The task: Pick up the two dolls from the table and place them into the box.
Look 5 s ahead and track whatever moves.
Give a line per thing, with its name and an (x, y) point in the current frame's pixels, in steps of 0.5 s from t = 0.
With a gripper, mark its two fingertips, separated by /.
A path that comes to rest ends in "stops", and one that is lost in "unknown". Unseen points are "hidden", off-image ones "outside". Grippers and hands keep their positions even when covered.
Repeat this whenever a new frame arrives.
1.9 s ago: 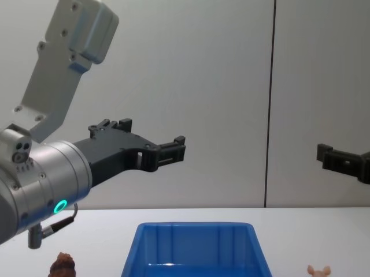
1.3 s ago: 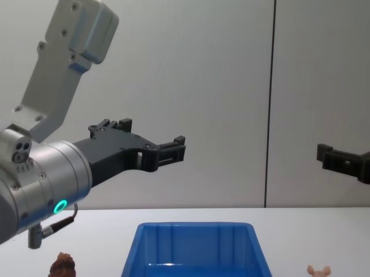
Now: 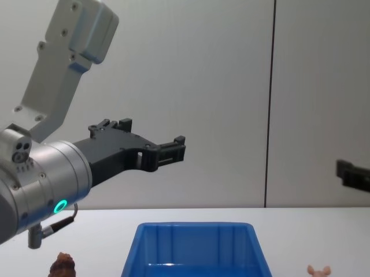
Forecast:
blue toy: hidden hidden hidden hidden hidden hidden hidden (342, 205) (299, 181) (245, 222) (210, 256)
right gripper: (339, 168)/(369, 159) outside outside outside outside outside outside (327, 211)/(344, 204) (284, 186)/(301, 179) (226, 214)/(245, 202) (180, 245)/(209, 225)

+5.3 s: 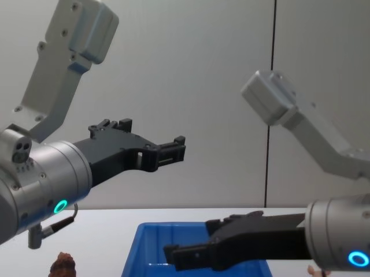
pink pig figurine: (319, 272) hidden hidden hidden (319, 272) (319, 272) (319, 272) (318, 262) (317, 251) (284, 208) (232, 208)
right gripper: (166, 254)/(208, 227) (231, 257)/(276, 233) (296, 260)/(345, 239) outside outside outside outside outside (303, 256)/(321, 249) (269, 210)/(288, 204) (220, 198)/(241, 192)

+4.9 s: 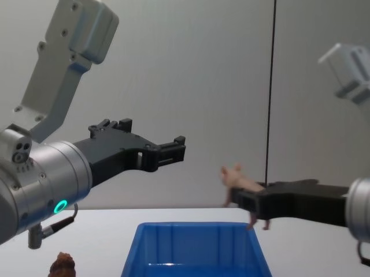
pink pig figurine: (246, 193) (177, 271) (174, 272) (171, 274) stops
brown lion figurine: (62, 267) (62, 267) (62, 267) (62, 267) (62, 267) (62, 267) (62, 267) (62, 267) (62, 267) (69, 267) (76, 262)
left gripper: (128, 124)/(182, 143) (128, 124)/(182, 143) (128, 124)/(182, 143) (127, 125)/(180, 143) (113, 136)/(167, 153) (69, 175)/(127, 188) (39, 220)/(99, 231) outside outside outside outside
right gripper: (232, 194)/(250, 189) (171, 212)/(204, 204) (198, 205)/(237, 196) (235, 198)/(279, 188) (295, 194)/(342, 184) outside outside outside outside outside outside

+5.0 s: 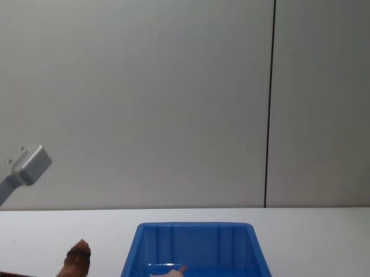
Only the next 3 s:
brown lion figurine: (76, 262) (101, 223) (126, 183) (161, 174) (199, 239) (207, 274) (207, 274)
left gripper: outside outside (137, 178)/(151, 181) (164, 184)/(175, 187) (167, 201)/(207, 208) (167, 194)/(211, 199) (156, 171)/(197, 173)

